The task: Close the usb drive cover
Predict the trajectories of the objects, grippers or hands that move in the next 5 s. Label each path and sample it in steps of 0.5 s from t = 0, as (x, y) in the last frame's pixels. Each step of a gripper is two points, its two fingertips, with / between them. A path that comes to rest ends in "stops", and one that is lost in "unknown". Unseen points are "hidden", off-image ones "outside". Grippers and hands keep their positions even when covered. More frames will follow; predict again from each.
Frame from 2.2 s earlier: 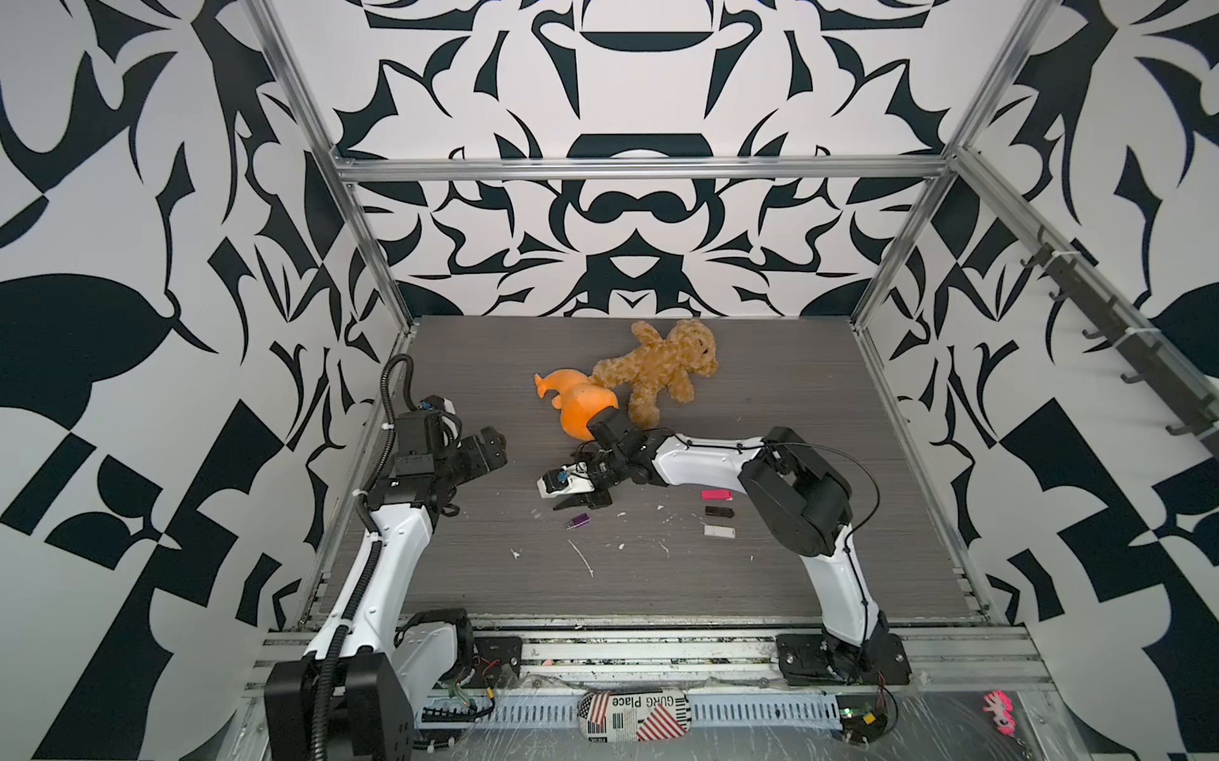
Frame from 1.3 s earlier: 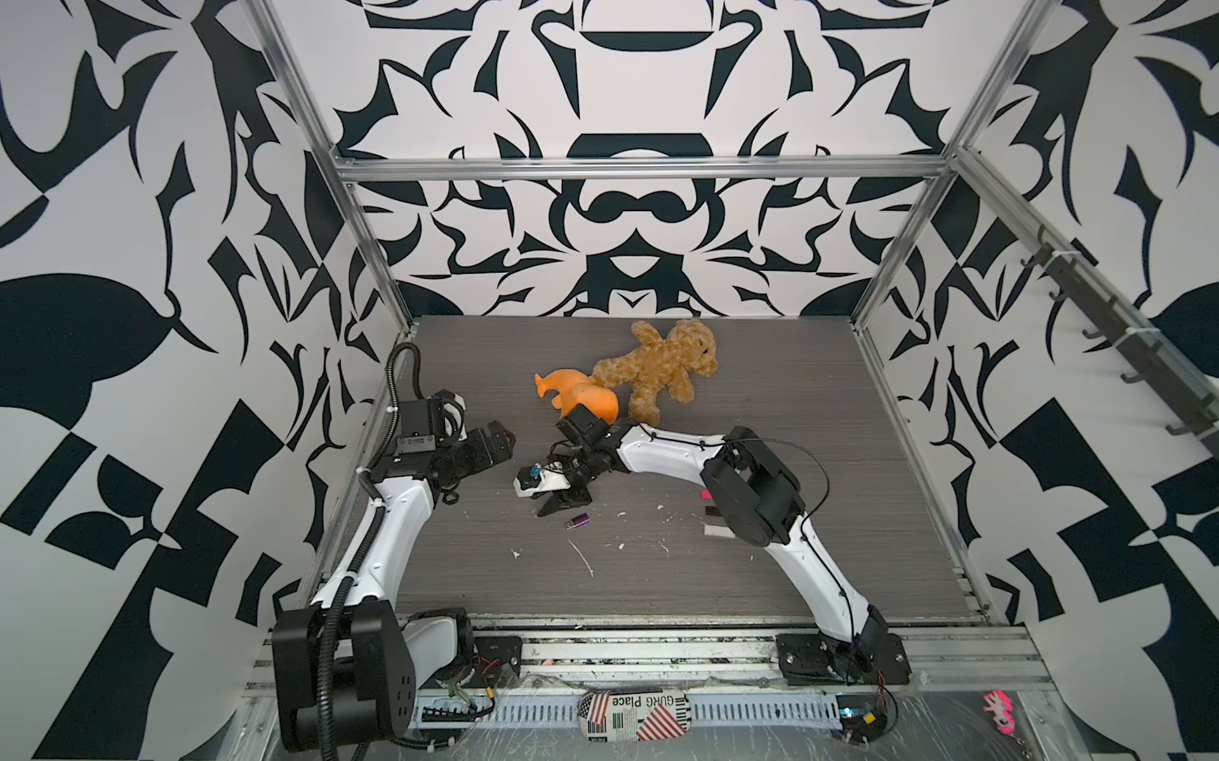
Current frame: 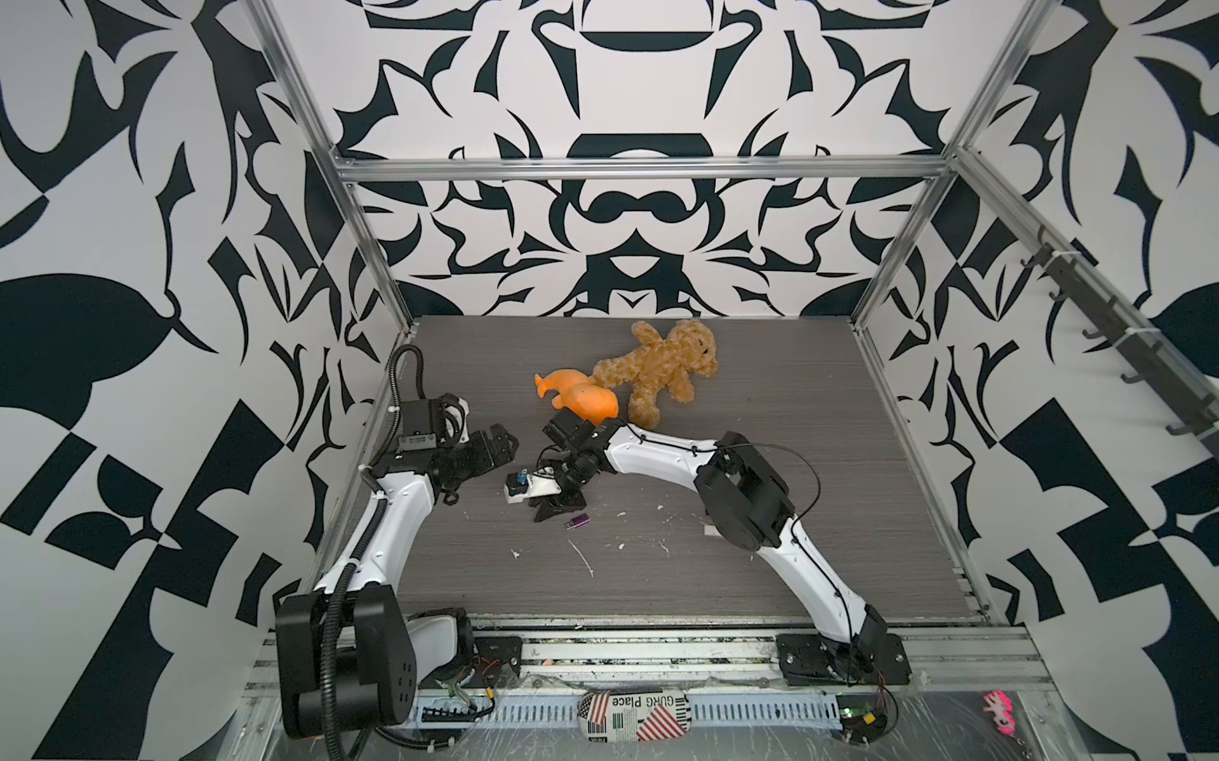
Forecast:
robot's left gripper: (481, 464)/(520, 445) (482, 464)/(520, 445) (497, 464)/(530, 444) (506, 475)/(535, 453) (508, 473)/(537, 451) (512, 474)/(540, 452) (515, 475)/(544, 453) (516, 477)/(544, 455) (505, 473)/(534, 449) (508, 479)/(535, 454) (503, 489)/(532, 463)
robot's right gripper: (538, 519)/(533, 505) (538, 517)/(535, 509) (566, 502)/(564, 495) (573, 502)/(570, 487) (574, 499)/(571, 484) stops

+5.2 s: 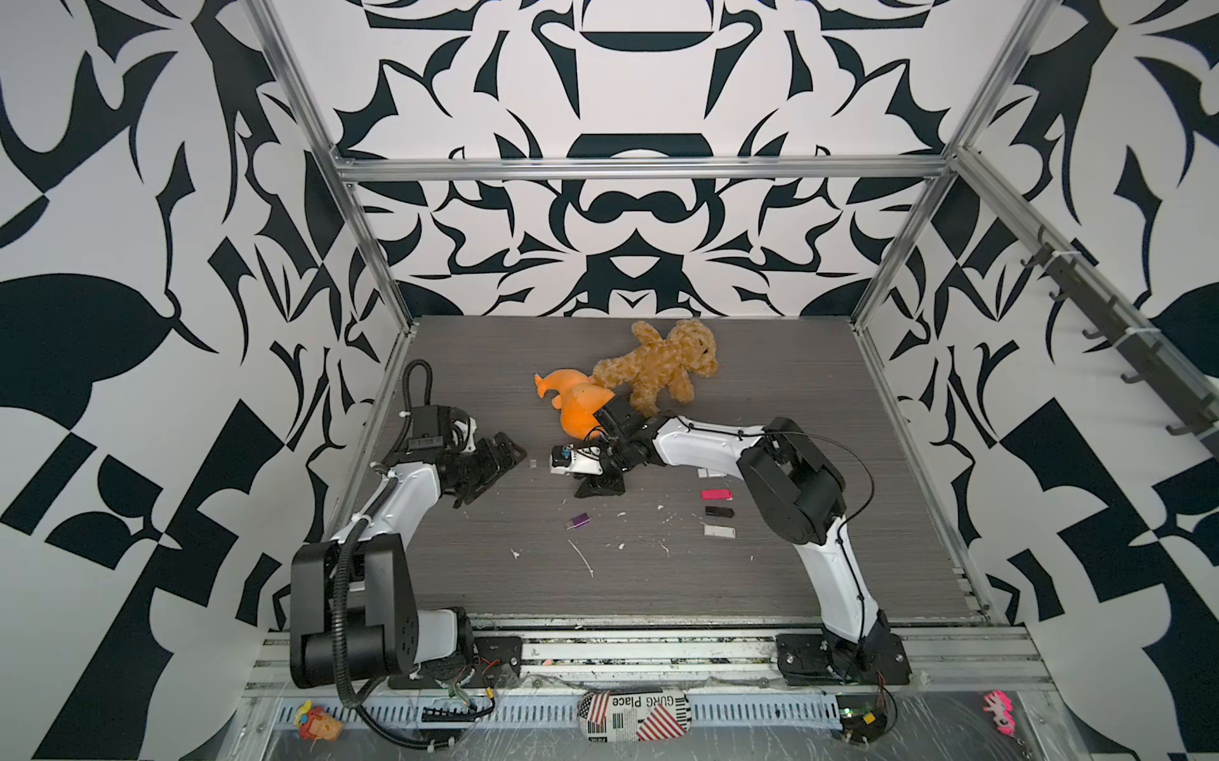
robot's left gripper: (498, 480)/(527, 456) (486, 455)/(512, 431) (485, 455)/(509, 430) (488, 454)/(509, 430) (492, 452)/(511, 430) (501, 463)/(520, 442) stops
robot's right gripper: (577, 494)/(576, 476) (546, 470)/(546, 451) (532, 469)/(532, 452) (535, 470)/(535, 459) (575, 487)/(570, 473) (554, 479)/(557, 461) (540, 485)/(550, 469) (535, 480)/(547, 465) (534, 477)/(544, 466) stops

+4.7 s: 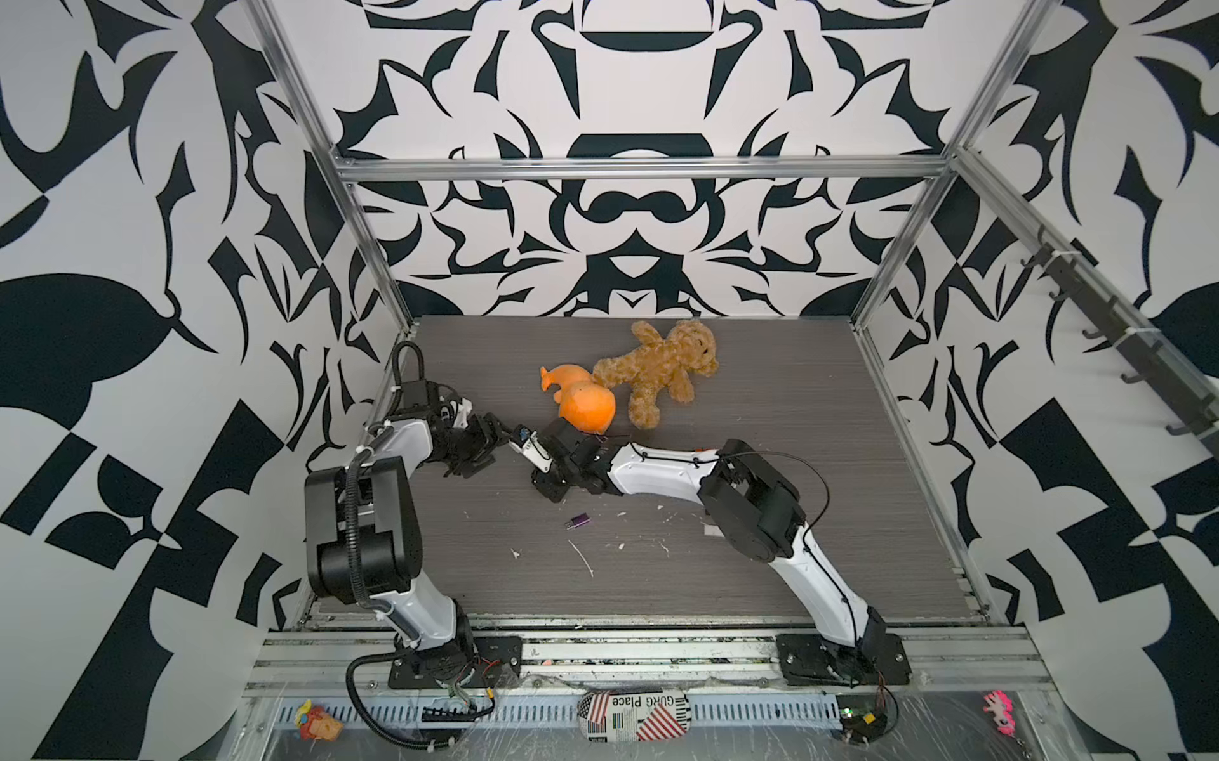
robot's left gripper: (498, 460)/(518, 439) (499, 459)/(519, 439) (518, 472)/(534, 454) (547, 479)/(559, 464) (565, 485)/(574, 470) (573, 485)/(579, 473) (574, 481)/(579, 470) (576, 480)/(580, 470) (577, 474)/(579, 466) stops
robot's right gripper: (535, 477)/(540, 469) (535, 477)/(538, 472) (566, 477)/(568, 471) (575, 481)/(575, 475) (581, 481)/(581, 476) (581, 478)/(581, 473) (581, 477)/(581, 472) (580, 477)/(581, 472) (578, 474)/(579, 469) stops

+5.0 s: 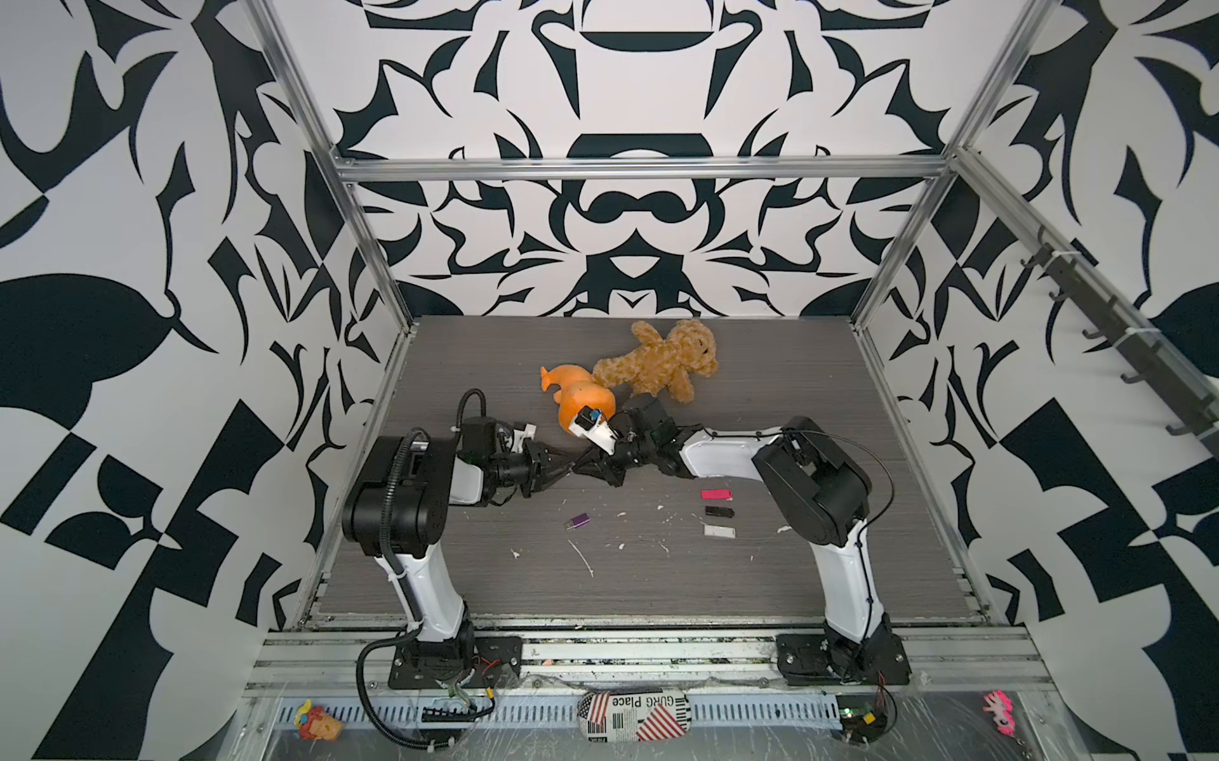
robot's left gripper: (576, 469)/(578, 461) (576, 473)/(580, 462) (576, 477)/(580, 466) (575, 474)/(579, 464) (577, 470)/(580, 463) (578, 467)/(579, 465) (577, 469)/(577, 467) (559, 459)/(560, 457) stops
robot's right gripper: (577, 466)/(579, 461) (579, 464)/(581, 459) (581, 466)/(582, 461) (580, 467)/(582, 462) (579, 466)/(581, 461) (579, 466)/(581, 462) (586, 468)/(591, 448) (590, 517)/(585, 493) (589, 528)/(582, 506) (586, 525)/(580, 509) (583, 529)/(579, 520)

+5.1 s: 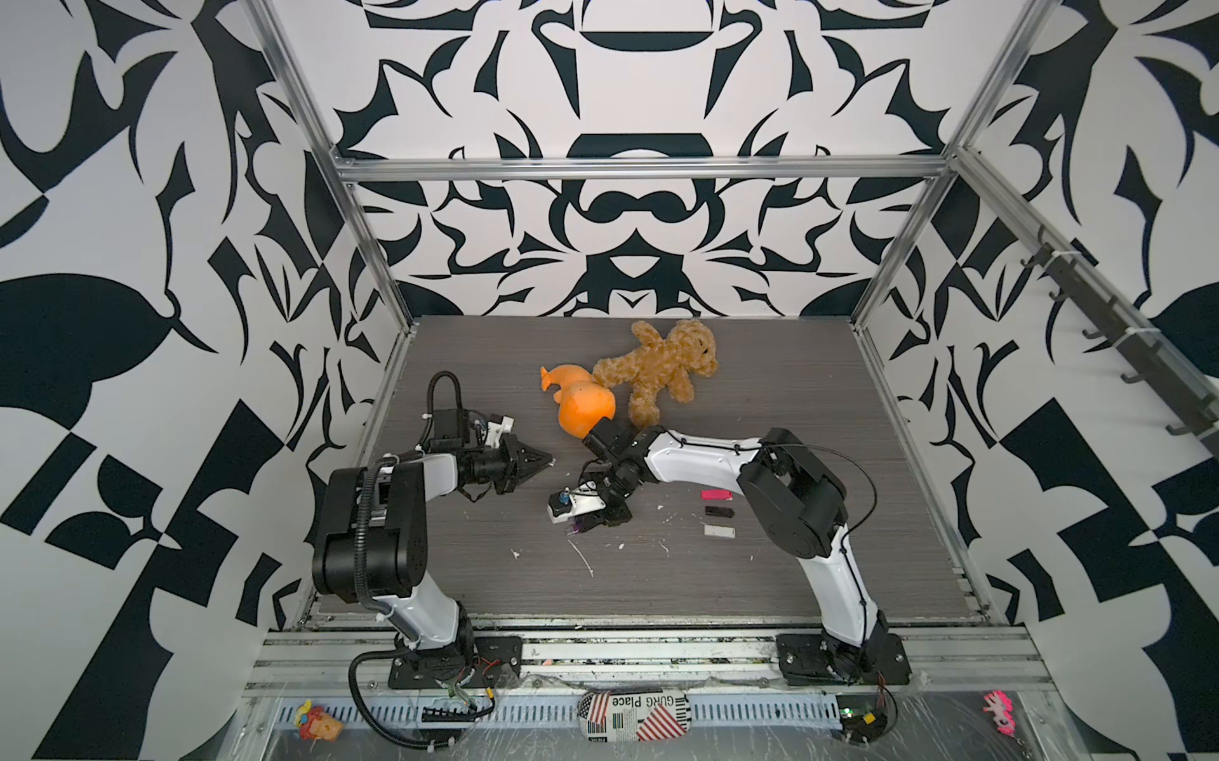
purple usb drive: (577, 519) (602, 487) (590, 472) (588, 465) (586, 462) (585, 462) (585, 463) (586, 464) (588, 469) (593, 473) (605, 482)
robot's left gripper: (553, 463)/(553, 461) (560, 460)/(561, 458) (576, 463)/(577, 461) (577, 464)/(578, 463) (576, 463)/(578, 462) (575, 461)/(577, 460) (577, 460)/(578, 458) (578, 463)/(579, 462) (580, 465)/(581, 464) (585, 472)/(586, 471) (588, 472)/(589, 471)
robot's right gripper: (582, 529)/(579, 521) (603, 491)/(603, 485) (597, 475)/(599, 470) (595, 466)/(596, 460) (593, 466)/(595, 460) (592, 467)/(594, 461) (592, 469)/(594, 463) (593, 469)/(595, 464) (594, 476)/(595, 470) (600, 476)/(602, 470) (614, 490)/(616, 484)

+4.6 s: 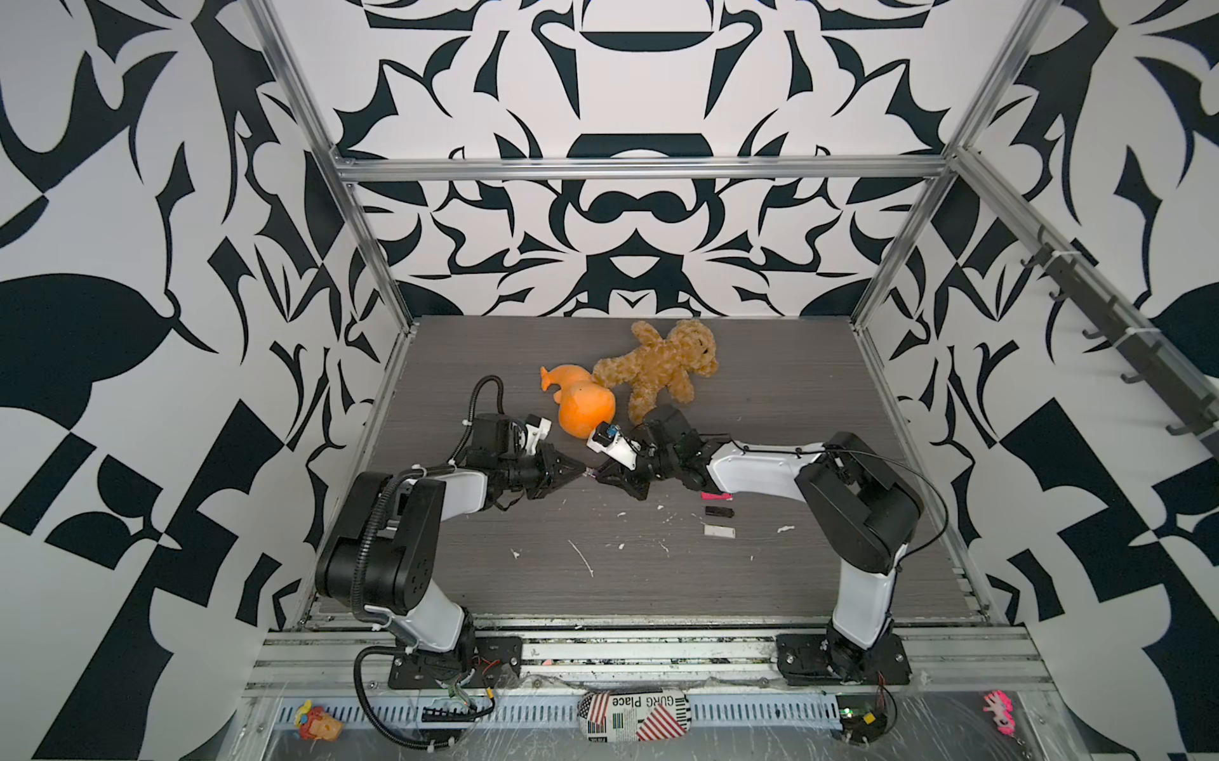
purple usb drive: (594, 474) (607, 484) (613, 488) (606, 482) (603, 479) (602, 481) (603, 481) (603, 480) (606, 480) (624, 493) (644, 508)
robot's left gripper: (586, 472)/(587, 470) (589, 472)/(589, 471) (591, 475)/(592, 474) (591, 476)/(592, 475) (590, 476)/(591, 474) (590, 475)/(591, 474) (590, 475)/(591, 474) (592, 476)/(592, 475) (594, 478)/(595, 477) (595, 476)/(596, 475) (607, 498)/(608, 497)
robot's right gripper: (600, 476)/(602, 471) (618, 494)/(620, 488) (617, 496)/(619, 490) (611, 485)/(612, 478) (607, 482)/(608, 475) (607, 485)/(608, 478) (609, 489)/(610, 482) (608, 486)/(609, 479) (607, 482)/(609, 475) (636, 501)/(637, 493) (652, 513)/(651, 487)

